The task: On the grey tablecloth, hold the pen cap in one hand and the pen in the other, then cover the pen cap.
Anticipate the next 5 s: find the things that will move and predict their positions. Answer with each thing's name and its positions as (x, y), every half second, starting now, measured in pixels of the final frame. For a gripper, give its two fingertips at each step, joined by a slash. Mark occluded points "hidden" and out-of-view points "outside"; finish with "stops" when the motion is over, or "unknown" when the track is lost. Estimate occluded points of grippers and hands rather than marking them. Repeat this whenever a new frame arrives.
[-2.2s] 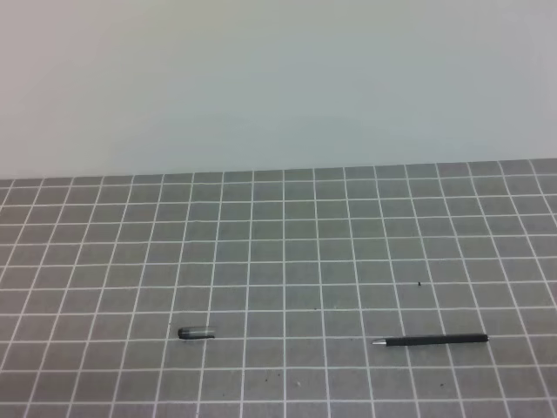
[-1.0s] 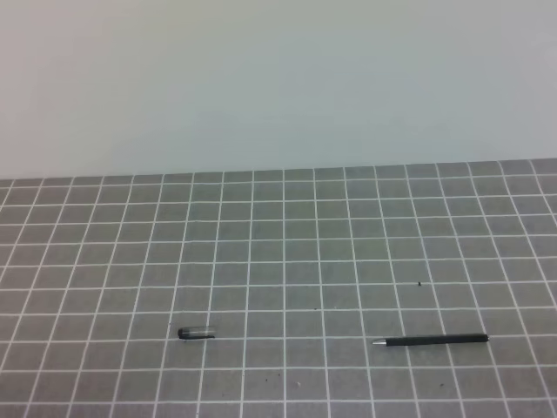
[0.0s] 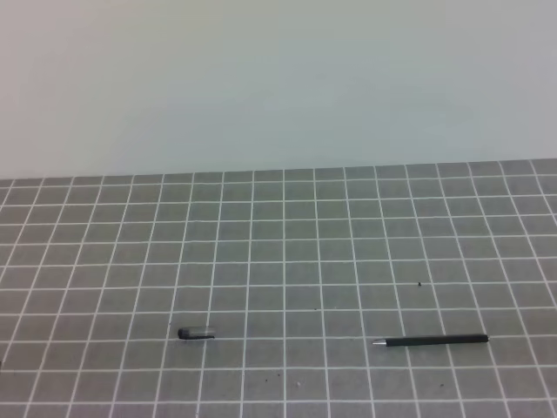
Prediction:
left gripper: outside (41, 322)/(21, 415) (74, 336)/(49, 409) (139, 334)/(112, 384) (191, 336)/(170, 376) (211, 338)/(193, 376) (209, 336)/(190, 374) (206, 333)/(187, 372) (205, 331)/(187, 372) (204, 331)/(187, 373) (200, 335)/(187, 369)
right gripper: outside outside (519, 333)/(521, 354) (516, 333)/(518, 355) (514, 335)/(516, 358) (513, 340)/(516, 363) (510, 350)/(514, 374) (509, 359)/(512, 384) (508, 365)/(512, 391) (507, 371)/(512, 397) (507, 372)/(512, 399)

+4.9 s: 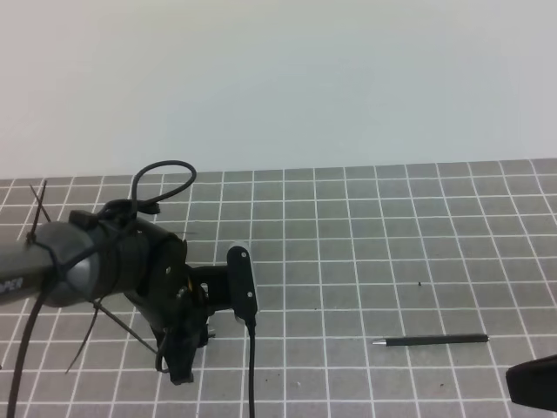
clear and black pen cap: (197, 333) (193, 341) (191, 335) (186, 326) (179, 373) (182, 383) (178, 375) (165, 378) (163, 367) (145, 331) (145, 322)
left gripper: (203, 334)/(187, 375) (193, 337)/(187, 352) (191, 331)/(184, 347) (186, 321)/(178, 340) (179, 369)/(171, 388) (183, 379)/(175, 399) (180, 371)/(173, 393) (169, 373)/(165, 394) (165, 361)/(162, 383) (148, 326)/(144, 348) (145, 317)/(140, 339)
right gripper: (507, 372)/(512, 399) (507, 372)/(512, 399) (507, 372)/(513, 400) (515, 382)/(523, 409) (518, 370)/(525, 397) (521, 374)/(529, 401) (525, 378)/(533, 405) (527, 379)/(536, 407) (529, 381)/(538, 409) (529, 383)/(537, 411) (528, 388)/(536, 415)

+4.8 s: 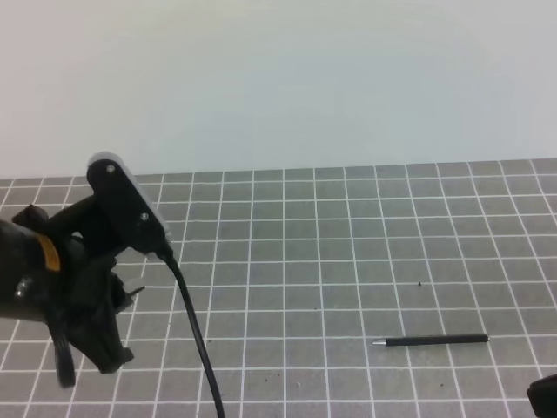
clear and black pen cap: (124, 293) (177, 366) (127, 315) (184, 326) (172, 329) (172, 331) (172, 332) (171, 334) (170, 339) stops
left gripper: (124, 289)/(121, 310) (175, 360)/(170, 382) (129, 312)/(124, 333) (183, 320)/(178, 342) (173, 324)/(171, 346) (173, 326)/(171, 347) (173, 327)/(171, 349) (172, 329)/(171, 351) (171, 334)/(169, 356) stops
right gripper: (528, 387)/(536, 415) (528, 389)/(536, 416) (528, 390)/(536, 416) (527, 384)/(535, 413) (527, 368)/(533, 395) outside outside outside (544, 320)/(548, 345) (538, 325)/(544, 349) (522, 330)/(533, 356)

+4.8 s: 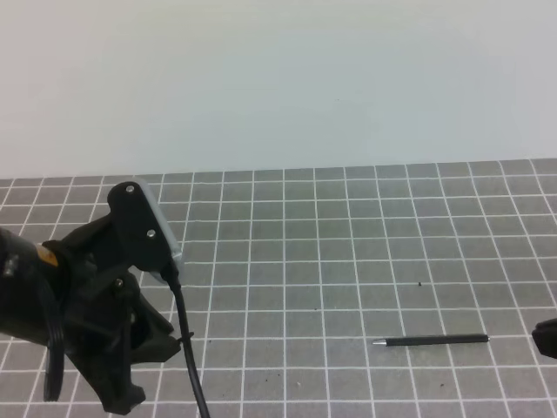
clear and black pen cap: (171, 338) (172, 341) (172, 344) (172, 347) (172, 352) (171, 354) (171, 354) (171, 346) (186, 340) (253, 341) (281, 304)
black pen: (431, 341) (431, 341) (431, 341) (431, 341) (431, 341) (436, 347) (447, 315) (478, 288) (508, 266) (506, 241) (468, 217)
left gripper: (172, 333)/(171, 354) (173, 336)/(171, 358) (173, 339)/(171, 361) (174, 342)/(171, 364) (173, 347)/(171, 368) (172, 349)/(171, 371) (172, 348)/(171, 370) (171, 340)/(169, 362) (186, 335)/(183, 355) (253, 336)/(249, 354) (280, 299)/(278, 319)
right gripper: (533, 329)/(541, 353) (504, 332)/(520, 361) (475, 334)/(498, 369) (446, 337)/(477, 377) (439, 336)/(463, 375) (436, 341)/(449, 363) (444, 310)/(453, 327) (476, 282)/(482, 299) (506, 258)/(509, 275) (500, 234)/(504, 251) (455, 209)/(459, 227)

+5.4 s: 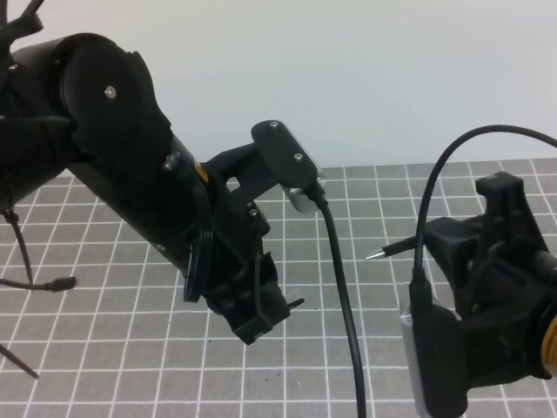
clear and black pen cap: (283, 303) (284, 303) (282, 317) (276, 315) (279, 282) (292, 289) (300, 291) (298, 294) (296, 293) (290, 292) (297, 298)
black pen: (442, 234) (454, 235) (458, 240) (460, 244) (458, 242) (446, 237) (419, 235) (394, 241) (389, 249) (407, 238) (394, 246)
left gripper: (281, 299)/(280, 319) (283, 298)/(281, 318) (281, 312)/(280, 332) (275, 310)/(275, 330) (277, 277)/(276, 298) (290, 284)/(290, 305) (297, 287)/(297, 307) (295, 290)/(295, 310) (293, 289)/(293, 309) (288, 288)/(288, 308) (294, 293)/(294, 313)
right gripper: (429, 226)/(433, 245) (438, 228)/(443, 246) (441, 234)/(445, 251) (442, 238)/(446, 255) (441, 236)/(445, 254) (428, 232)/(433, 250) (400, 231)/(407, 249) (378, 237)/(385, 254) (372, 244)/(380, 262) (390, 233)/(397, 251) (376, 241)/(384, 260)

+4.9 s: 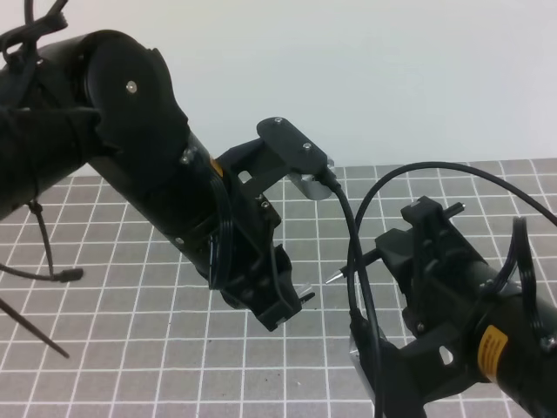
clear and black pen cap: (296, 298) (301, 298) (305, 300) (312, 300) (319, 297) (319, 296) (325, 286) (348, 276) (433, 273) (466, 306) (447, 330)
black pen: (395, 245) (387, 250) (379, 256) (372, 266) (367, 270) (369, 270) (380, 262) (403, 271) (470, 339) (493, 366) (473, 378)
left gripper: (293, 293)/(293, 313) (298, 293)/(298, 313) (302, 295)/(303, 314) (309, 295)/(310, 313) (314, 293)/(314, 312) (313, 292)/(313, 310) (315, 280)/(309, 300) (289, 260)/(268, 284) (264, 245)/(255, 268) (246, 218)/(256, 262) (211, 264)/(218, 320)
right gripper: (378, 240)/(386, 259) (372, 246)/(379, 263) (366, 248)/(373, 267) (354, 262)/(363, 280) (348, 266)/(357, 284) (349, 266)/(358, 284) (358, 258)/(367, 276) (388, 266)/(396, 279) (459, 332)/(473, 331) (479, 349)/(494, 349) (461, 368)/(475, 368)

